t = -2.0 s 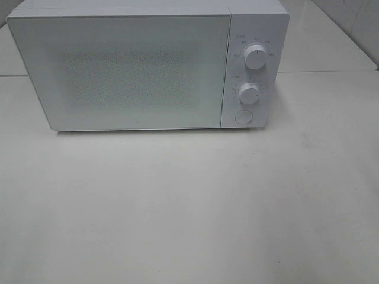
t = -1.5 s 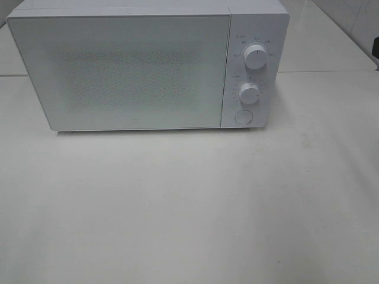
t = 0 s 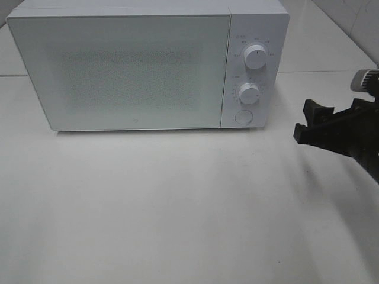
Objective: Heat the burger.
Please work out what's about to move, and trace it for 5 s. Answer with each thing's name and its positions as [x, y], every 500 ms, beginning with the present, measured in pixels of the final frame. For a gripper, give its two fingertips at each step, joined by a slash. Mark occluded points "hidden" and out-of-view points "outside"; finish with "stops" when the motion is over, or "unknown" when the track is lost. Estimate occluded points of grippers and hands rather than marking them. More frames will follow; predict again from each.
right gripper: [306, 108]/[310, 105] [274, 142]/[278, 139] [258, 133]/[262, 130] [268, 146]/[272, 144] [276, 140]/[276, 135] [267, 143]/[267, 138] [254, 137]/[254, 132] [246, 127]/[246, 123] [243, 121]/[243, 117] stops

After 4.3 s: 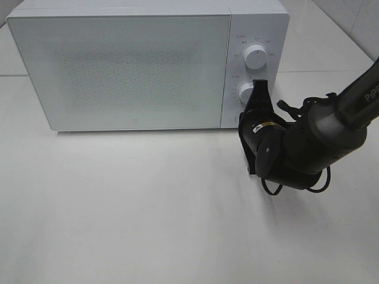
white microwave door: [126, 72] [126, 72] [126, 72] [121, 77] [98, 100] [74, 123] [56, 141] stops
right gripper: [245, 120]/[245, 116] [244, 119]/[244, 116] [243, 119]/[243, 115] [242, 118]/[242, 115] [242, 118]/[242, 115] [243, 118]/[243, 115] [241, 120]/[241, 116] [231, 126]/[232, 122] [222, 132]/[223, 128] [216, 146]/[219, 143] [224, 153]/[225, 149]

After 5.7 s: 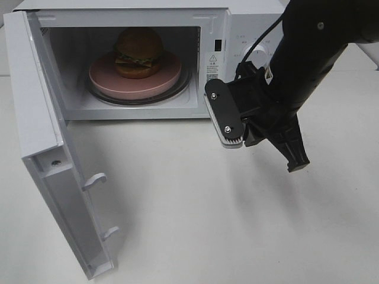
pink plate: [135, 75] [135, 75] [135, 75] [135, 75] [135, 75] [135, 75] [136, 75] [137, 75] [137, 75] [139, 76] [143, 79]
right gripper: [248, 144]/[242, 125] [231, 138]/[220, 112] [215, 131]/[199, 98] [194, 127]/[177, 89] [176, 126]/[161, 89] [163, 123]/[151, 88] [160, 120]/[149, 86] [155, 113]/[147, 82] [148, 115]/[141, 84] [145, 113]/[140, 90] [146, 105]/[143, 96]

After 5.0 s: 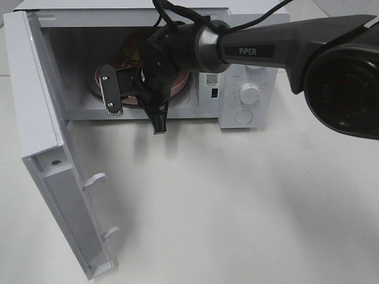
pink plate: [143, 79] [145, 87] [149, 96] [158, 104] [172, 113] [199, 125] [244, 139] [298, 150] [356, 149] [377, 143] hidden
burger: [144, 55] [146, 62] [149, 70] [155, 77] [168, 83] [193, 88] [238, 98] [293, 109] [354, 115] hidden hidden
right gripper: [146, 105]/[143, 96] [152, 112]/[150, 105] [162, 122]/[160, 115] [179, 130]/[177, 124] [199, 143]/[197, 136] [224, 162]/[220, 156] [274, 184]/[268, 178] [324, 199]/[318, 193] [368, 198]/[366, 191] [378, 183]/[378, 176] [378, 191]/[378, 185]

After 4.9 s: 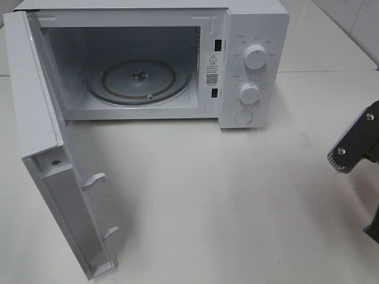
right gripper: [378, 189]/[378, 183] [378, 198]/[378, 192] [378, 208]/[378, 202] [377, 215]/[378, 205] [375, 221]/[378, 205] [372, 228]/[378, 206] [376, 230]/[378, 202] outside outside outside outside

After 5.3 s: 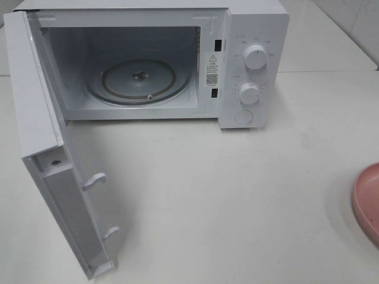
white microwave door: [54, 142] [54, 142] [54, 142] [54, 142] [54, 142] [60, 139] [73, 133] [87, 126] [107, 110] [114, 96] [122, 81]
left gripper: outside outside outside outside outside outside outside [59, 105]/[61, 109] [82, 97]/[84, 101] [118, 79]/[121, 83] [154, 61]/[157, 65]

